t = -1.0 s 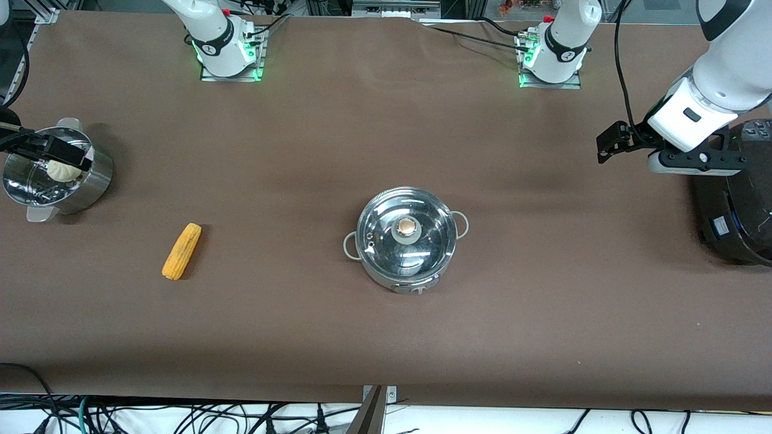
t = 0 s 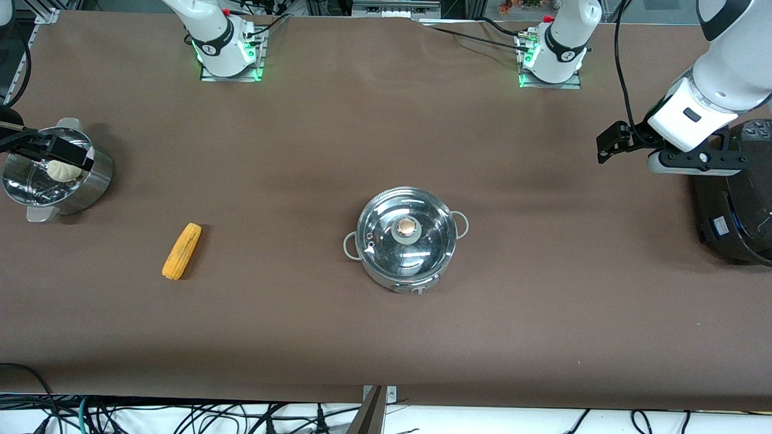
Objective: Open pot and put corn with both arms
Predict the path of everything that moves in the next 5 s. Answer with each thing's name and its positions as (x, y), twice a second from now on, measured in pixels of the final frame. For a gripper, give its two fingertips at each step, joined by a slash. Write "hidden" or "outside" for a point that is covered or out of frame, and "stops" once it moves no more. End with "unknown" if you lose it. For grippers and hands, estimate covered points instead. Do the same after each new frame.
glass pot lid with knob: (407, 231) (407, 231) (407, 231) (407, 231) (407, 231) (407, 231) (417, 231) (485, 229) (553, 226) (569, 226) (562, 226)
robot's left gripper: (601, 159)/(648, 160) (601, 159)/(648, 160) (582, 157)/(628, 161) (457, 177)/(498, 183) (389, 224)/(425, 229) (386, 225)/(417, 229) (398, 225)/(418, 228) (474, 194)/(497, 198) (574, 218)/(593, 226) (555, 219)/(572, 227) (562, 200)/(595, 216)
robot's right gripper: (43, 157)/(88, 166) (43, 157)/(88, 166) (43, 157)/(88, 166) (43, 159)/(88, 168) (98, 220)/(136, 227) (151, 256)/(182, 263) (168, 251)/(197, 257) (174, 246)/(187, 249) (181, 237)/(188, 238) (153, 251)/(177, 252) (165, 254)/(194, 255)

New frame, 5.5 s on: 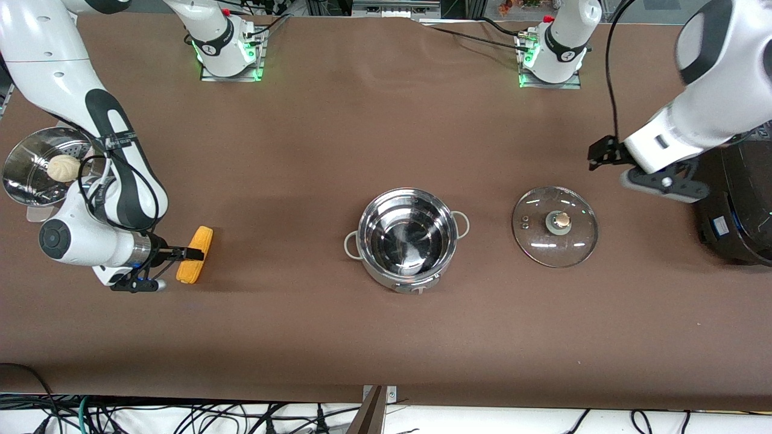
yellow corn cob: (194, 254) (233, 241) (272, 227) (329, 215) (395, 213) (402, 227) (396, 237) (393, 235) stops
robot's left gripper: (594, 166)/(638, 176) (619, 152)/(667, 156) stops
robot's right gripper: (173, 256)/(201, 257) (194, 256)/(207, 257) (219, 243)/(231, 245) (334, 208)/(346, 212) (398, 209)/(409, 213) (397, 227)/(407, 231) (383, 228)/(410, 237) (291, 241)/(332, 249) (142, 227)/(186, 238) (62, 181)/(109, 188) (41, 145)/(90, 148)

